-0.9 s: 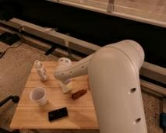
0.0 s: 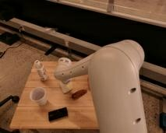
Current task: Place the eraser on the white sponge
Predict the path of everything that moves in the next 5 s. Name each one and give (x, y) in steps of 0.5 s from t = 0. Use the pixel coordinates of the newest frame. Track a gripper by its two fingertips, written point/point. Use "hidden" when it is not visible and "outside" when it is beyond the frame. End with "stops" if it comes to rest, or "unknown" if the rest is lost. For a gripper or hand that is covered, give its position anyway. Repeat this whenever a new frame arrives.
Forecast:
robot's right gripper: (70, 90)/(61, 77) (70, 90)/(61, 77) (70, 90)/(61, 77) (70, 90)/(61, 77) (67, 96)/(56, 84) (66, 109)/(55, 95) (66, 117)/(60, 99) (66, 117)/(60, 99) (64, 123)/(58, 105) (62, 131)/(56, 111) (62, 129)/(56, 111)

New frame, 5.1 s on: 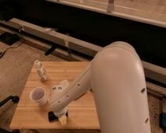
black rectangular eraser: (58, 114) (58, 114) (57, 111) (56, 107) (60, 98) (64, 88) (64, 85) (63, 84) (64, 83) (65, 83) (66, 82)
robot's right gripper: (63, 128)/(56, 110) (61, 122)/(57, 111) (59, 117)/(59, 115) (58, 111)/(57, 110) (61, 98)/(60, 97) (65, 90)/(65, 89) (65, 87)/(65, 86) (64, 86)/(64, 85) (65, 85)/(65, 84) (68, 87)/(64, 81) (70, 90)/(63, 77)

